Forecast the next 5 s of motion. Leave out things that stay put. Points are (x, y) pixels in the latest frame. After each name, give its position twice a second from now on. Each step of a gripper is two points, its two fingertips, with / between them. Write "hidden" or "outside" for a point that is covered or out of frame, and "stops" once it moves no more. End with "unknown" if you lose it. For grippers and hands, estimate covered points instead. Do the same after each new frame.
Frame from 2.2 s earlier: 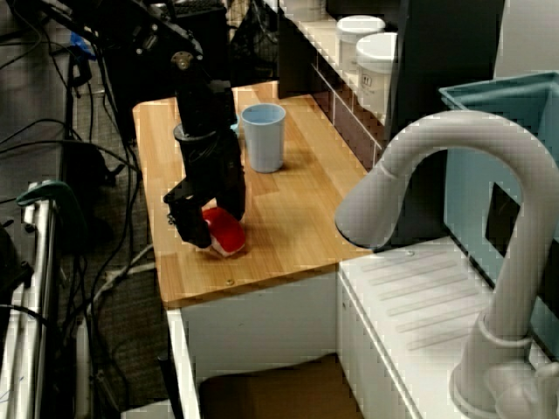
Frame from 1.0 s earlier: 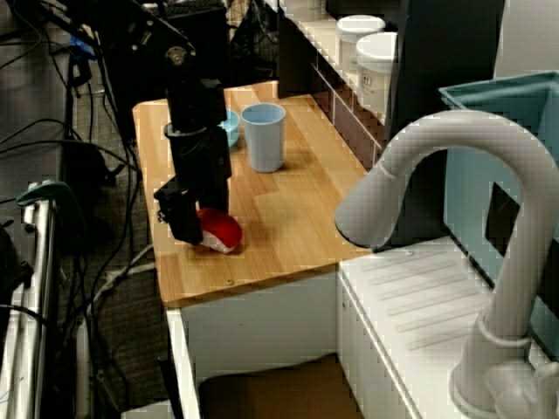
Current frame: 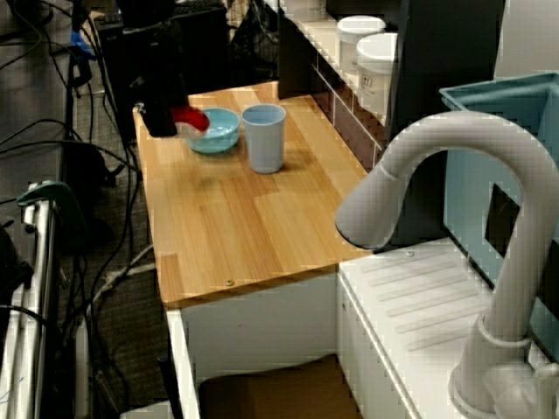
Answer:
red and white toy sushi: (187, 121) (199, 92) (211, 93) (211, 107) (210, 122) (210, 127) (210, 127) (210, 130) (210, 143) (209, 158) (208, 174)
teal bowl: (211, 130) (211, 130) (211, 130) (210, 130) (210, 130) (210, 130) (210, 129) (210, 132) (210, 145) (209, 161) (209, 177)
black robot gripper: (164, 134)/(183, 114) (180, 107)/(192, 89) (193, 107)/(203, 89) (193, 110)/(203, 90) (192, 112)/(203, 92) (197, 111)/(206, 93) (206, 107)/(212, 93) (213, 108)/(216, 96) (211, 126)/(215, 115) (207, 144)/(210, 134) (201, 158)/(205, 147)

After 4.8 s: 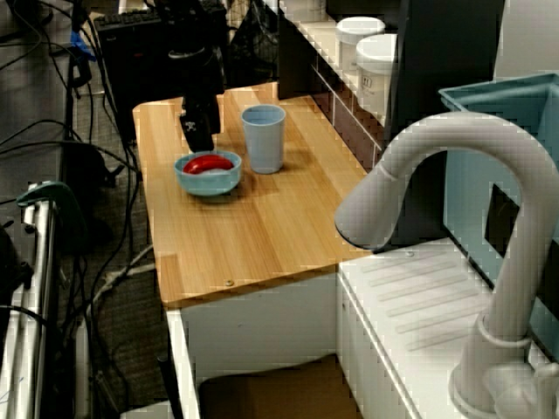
red and white toy sushi: (208, 168) (209, 182) (212, 199) (220, 224) (226, 238) stops
teal bowl: (209, 173) (209, 184) (211, 200) (219, 225) (225, 239) stops
black robot gripper: (203, 155)/(206, 144) (200, 164)/(203, 153) (197, 177)/(201, 166) (199, 201)/(203, 190) (198, 210)/(203, 199) (193, 194)/(197, 183) (199, 158)/(204, 148) (215, 135)/(219, 125) (231, 111)/(234, 102) (250, 126)/(253, 117) (262, 144)/(265, 134)

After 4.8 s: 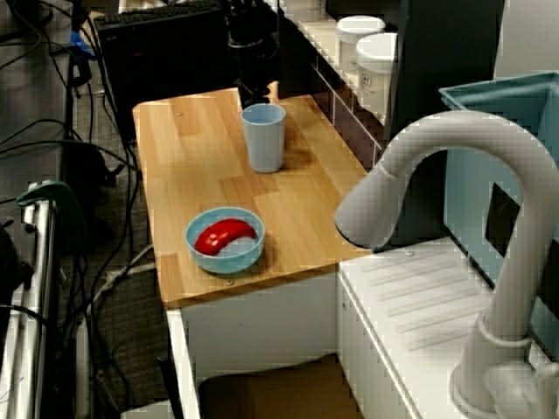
light blue cup: (264, 137) (271, 157) (272, 167) (279, 176) (279, 176) (279, 176) (279, 176) (282, 182) (285, 195) (286, 200) (286, 200)
black robot gripper: (258, 136)/(260, 127) (264, 155)/(267, 145) (252, 175)/(255, 165) (244, 191)/(247, 181) (230, 183)/(233, 174) (244, 155)/(247, 146) (262, 160)/(265, 151) (280, 172)/(283, 162) (281, 185)/(284, 176) (276, 174)/(278, 165) (271, 144)/(274, 134)

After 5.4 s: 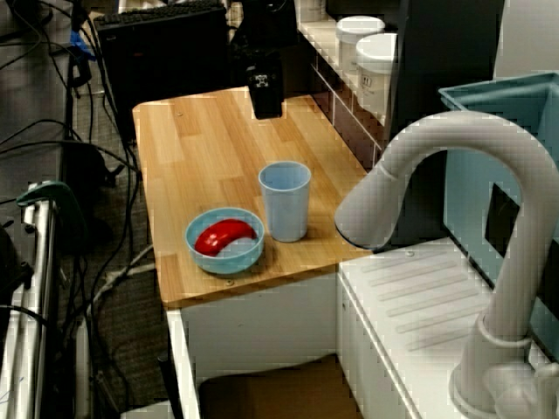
light blue cup: (286, 200) (286, 200) (286, 200) (286, 200) (286, 200) (287, 198) (289, 196) (269, 164) (249, 132) (225, 102) (227, 83)
black robot gripper: (268, 118)/(271, 109) (266, 143)/(269, 134) (263, 168)/(266, 159) (271, 176)/(274, 167) (278, 182)/(280, 173) (283, 185)/(286, 170) (289, 188)/(293, 167) (269, 152)/(272, 134) (248, 117)/(252, 100) (221, 84)/(226, 70) (222, 66)/(226, 53)

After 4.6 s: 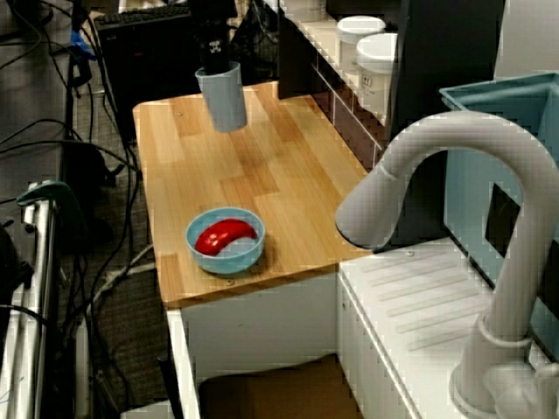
light blue cup: (223, 96) (229, 79) (231, 76) (239, 85) (247, 93) (249, 98) (249, 101) stops
black robot gripper: (218, 79)/(223, 65) (223, 63)/(227, 50) (225, 62)/(229, 50) (236, 71)/(238, 58) (246, 80)/(248, 67) (249, 85)/(251, 73) (248, 87)/(249, 76) (246, 89)/(248, 79) (245, 86)/(246, 78) (241, 71)/(243, 63) (235, 54)/(238, 47)

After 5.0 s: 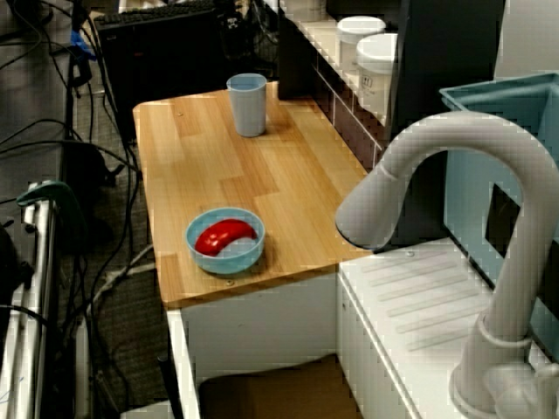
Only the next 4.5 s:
light blue cup: (248, 105) (248, 105) (248, 105) (250, 109) (255, 120) (255, 136) (259, 152) (262, 167) (263, 179) (265, 187)
black robot gripper: (235, 54)/(238, 47) (239, 70)/(242, 63) (244, 86)/(246, 78) (247, 99)/(249, 91) (250, 113)/(252, 106) (251, 127)/(253, 119) (255, 141)/(258, 132) (257, 159)/(260, 150) (254, 171)/(256, 162) (250, 179)/(252, 170)

